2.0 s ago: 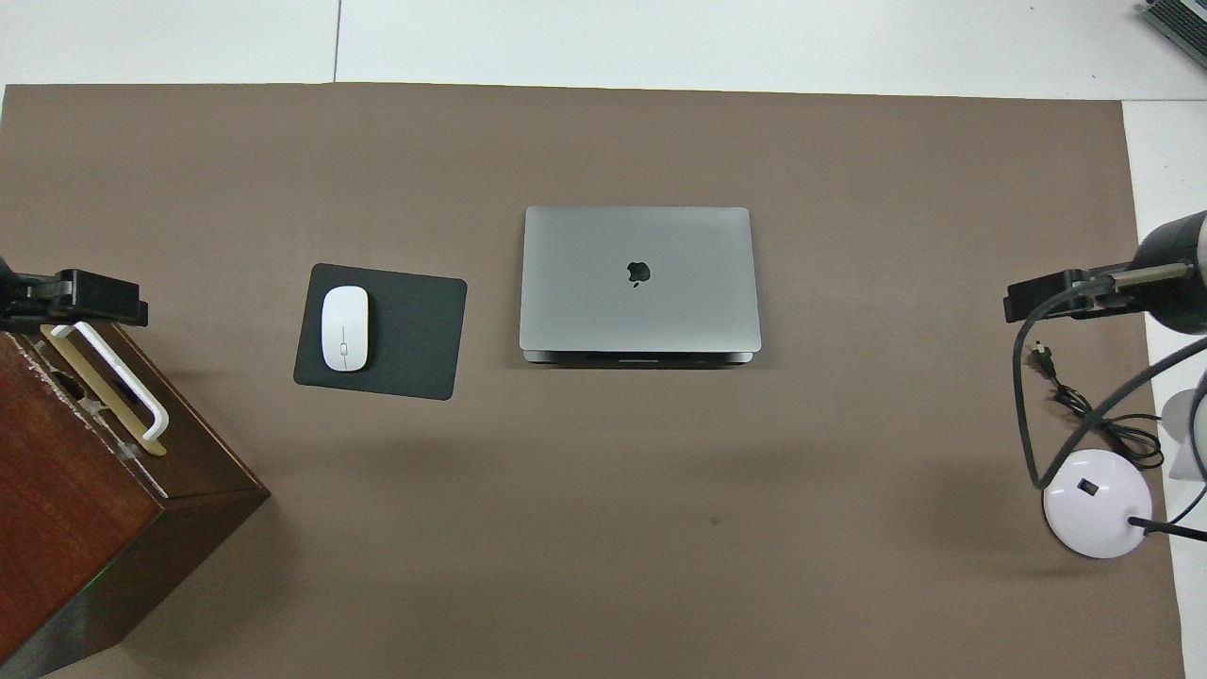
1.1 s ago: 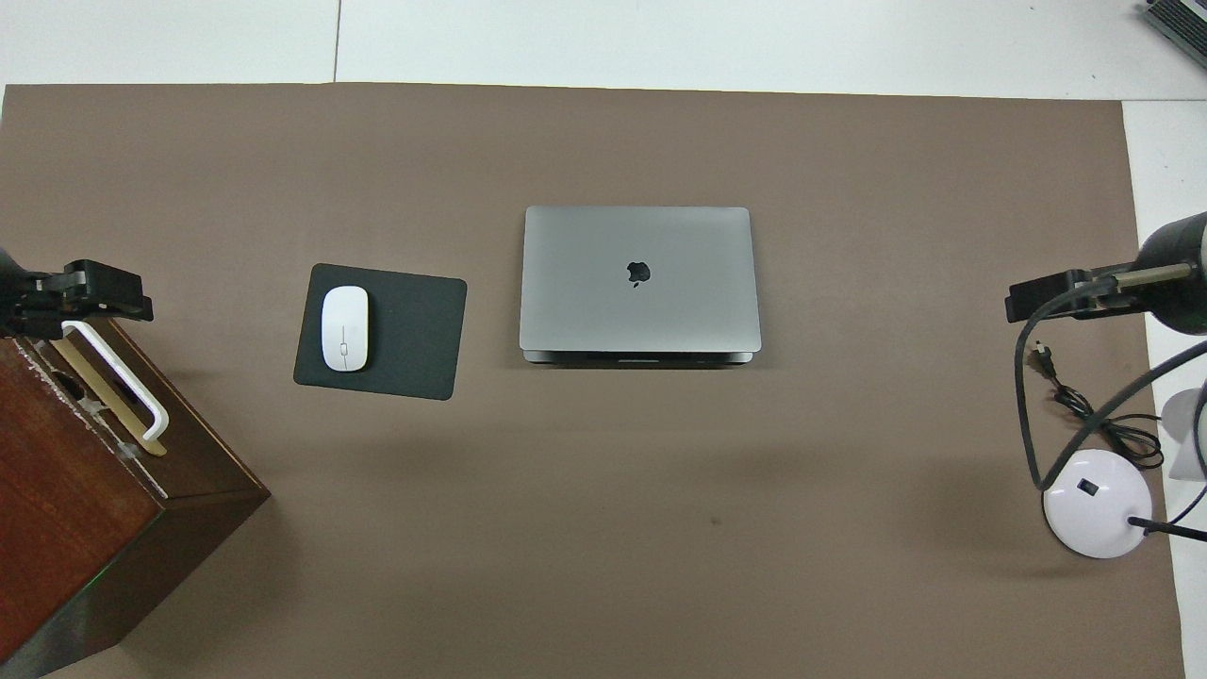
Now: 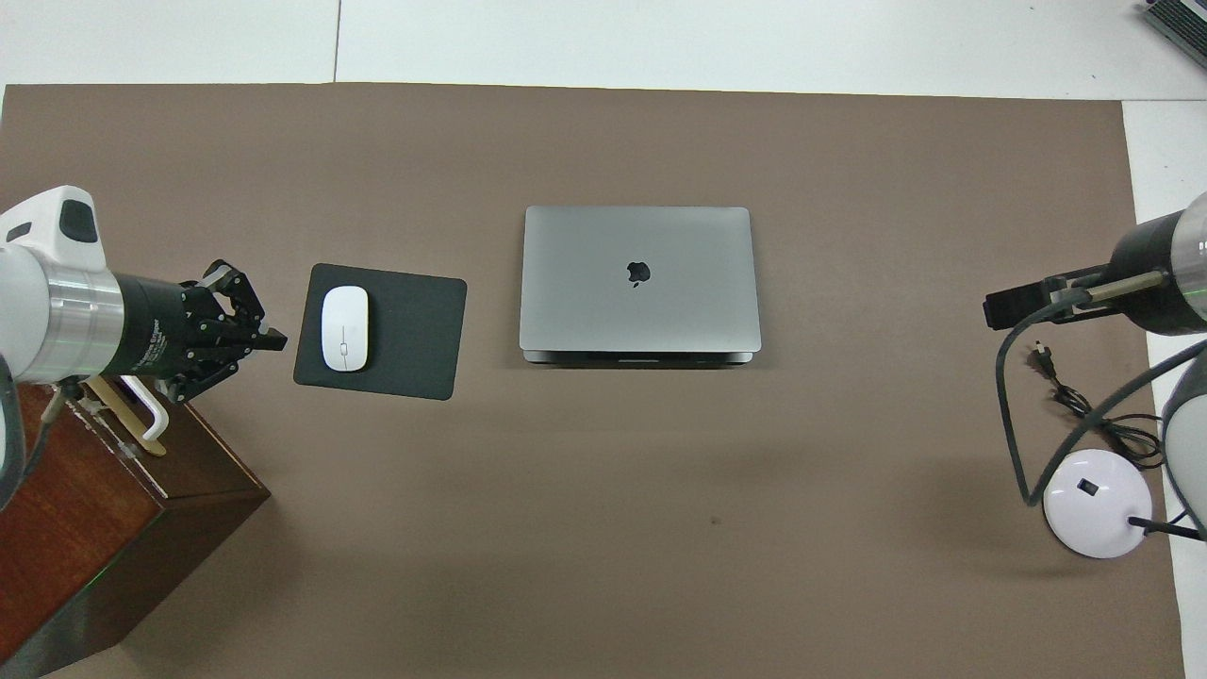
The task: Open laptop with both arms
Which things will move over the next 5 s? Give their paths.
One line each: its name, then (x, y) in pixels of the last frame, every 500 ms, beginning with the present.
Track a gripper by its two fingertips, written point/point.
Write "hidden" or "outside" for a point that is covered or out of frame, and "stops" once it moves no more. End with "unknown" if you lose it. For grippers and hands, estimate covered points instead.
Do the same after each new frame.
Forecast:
robot's left gripper: (277, 335)/(277, 336) (380, 348)/(380, 348) (419, 337)/(419, 338) (446, 341)/(447, 341) (481, 348)/(481, 349) (504, 345)/(504, 346) (523, 344)/(524, 344) (530, 341)/(530, 342) (536, 337)/(536, 337) stops
robot's right gripper: (1098, 293)/(994, 312) (1068, 250)/(976, 306) (1005, 200)/(937, 292) (937, 184)/(894, 286) (868, 218)/(839, 317) (800, 249)/(778, 340) (733, 266)/(714, 349) (696, 278)/(677, 354) (666, 297)/(650, 367) (657, 324)/(646, 390) (646, 335)/(637, 397)

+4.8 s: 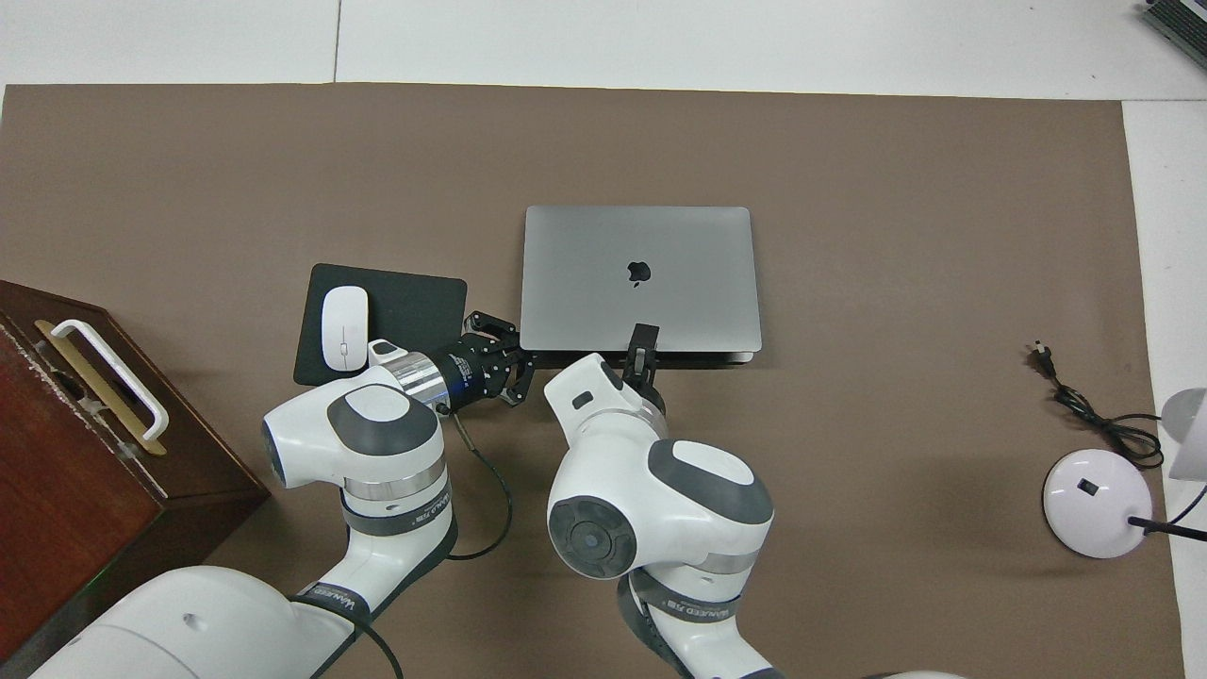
robot's right gripper: (647, 335)/(637, 399) (649, 329)/(638, 390) (661, 308)/(647, 369) (657, 300)/(643, 362) (656, 283)/(643, 346) (658, 271)/(646, 333) (657, 256)/(643, 320) (659, 233)/(644, 298) (668, 210)/(650, 276) (668, 197)/(650, 264) (671, 172)/(651, 240)

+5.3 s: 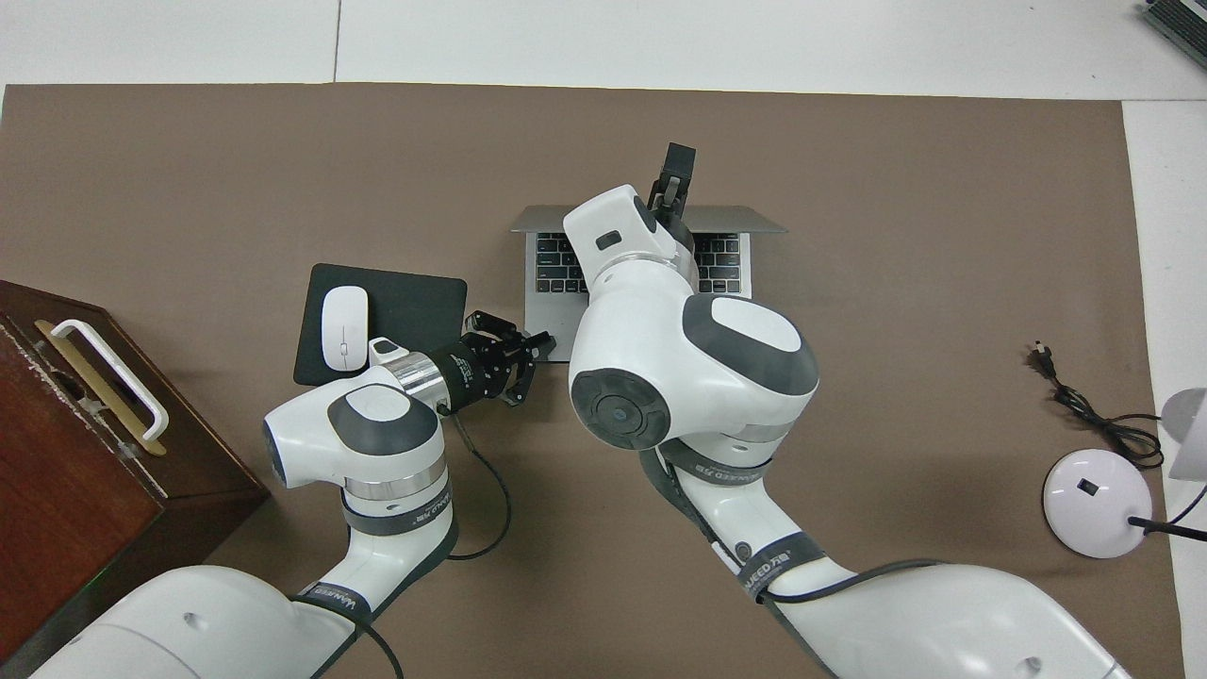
silver laptop: (641, 283) (641, 283) (641, 275) (641, 265) (641, 254) stops
robot's left gripper: (544, 332)/(544, 332) (544, 332)/(544, 332) (544, 332)/(544, 332) (544, 332)/(545, 332) (544, 332)/(545, 332) (544, 332)/(545, 332) (544, 332)/(545, 332) (547, 330)/(547, 331) (540, 313)/(540, 314) (503, 278)/(503, 278) (449, 247)/(449, 247)
robot's right gripper: (676, 155)/(654, 225) (680, 140)/(656, 211) (687, 121)/(661, 193) (700, 98)/(672, 172) (711, 75)/(680, 150) (713, 63)/(681, 138) (760, 70)/(712, 144) (802, 93)/(734, 164) (856, 125)/(767, 189) (930, 159)/(822, 209) (1002, 199)/(883, 219)

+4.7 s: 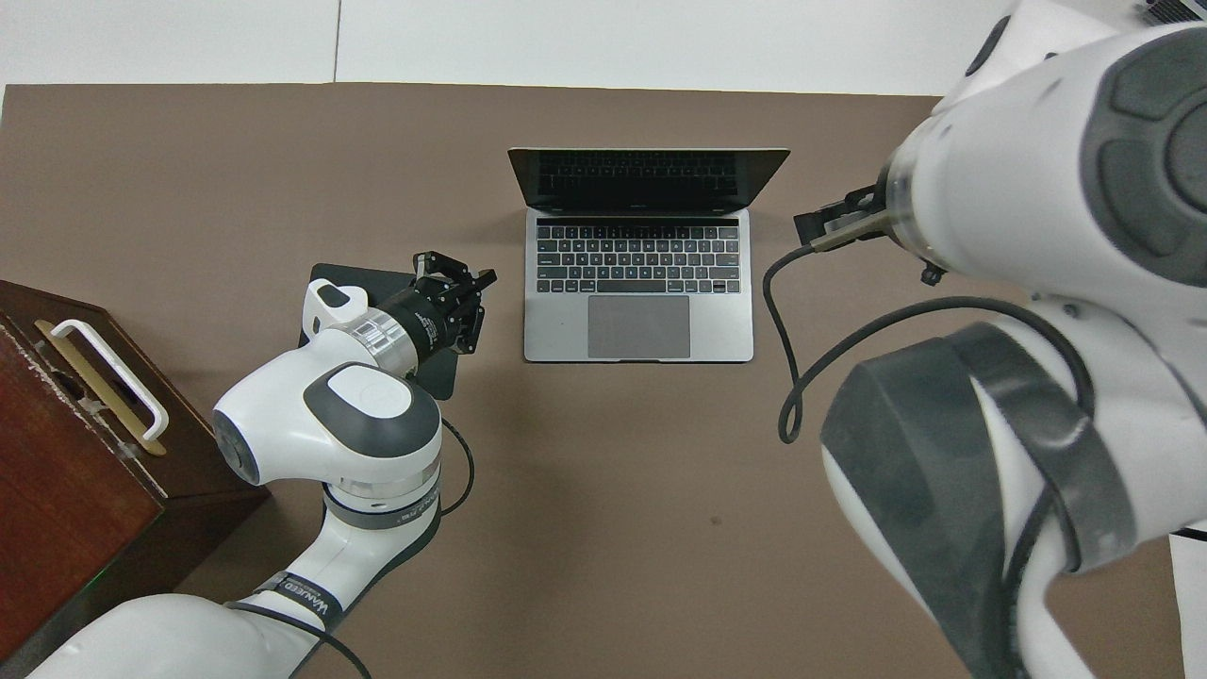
robot's left gripper: (486, 268)/(487, 269) (408, 215)/(408, 216) (350, 162)/(350, 163) (330, 134)/(330, 135) (299, 141)/(299, 142) (278, 161)/(277, 162) (235, 227)/(235, 228) (179, 310)/(178, 310) (173, 364)/(172, 365) (187, 341)/(187, 342) (199, 342)/(188, 345)
robot's right gripper: (948, 180)/(835, 217) (1057, 207)/(936, 218) (1102, 238)/(983, 235) (1167, 271)/(1051, 256) (1148, 286)/(1037, 271) (1137, 286)/(1029, 272) (1134, 284)/(1027, 270) (1144, 277)/(1037, 262) (1175, 297)/(1064, 295) (1171, 303)/(1061, 305) (1166, 306)/(1057, 308)

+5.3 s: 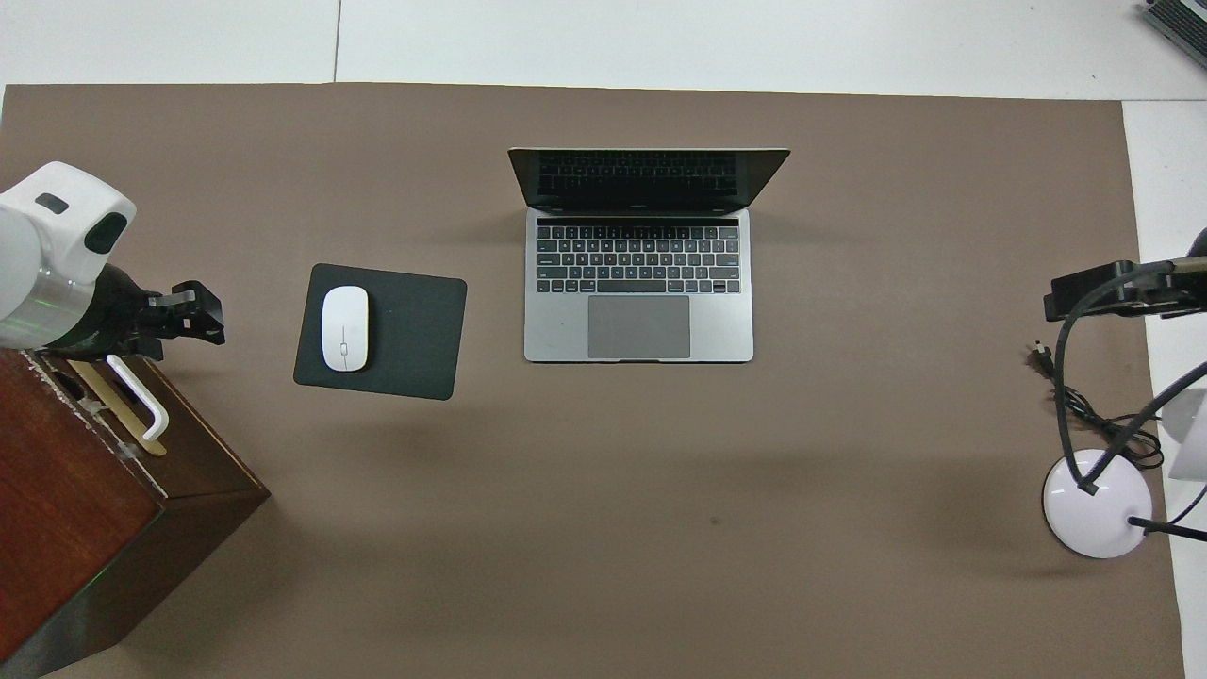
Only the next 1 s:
robot's left gripper: (215, 332)/(160, 347) (196, 308)/(101, 333) (179, 316)/(78, 334)

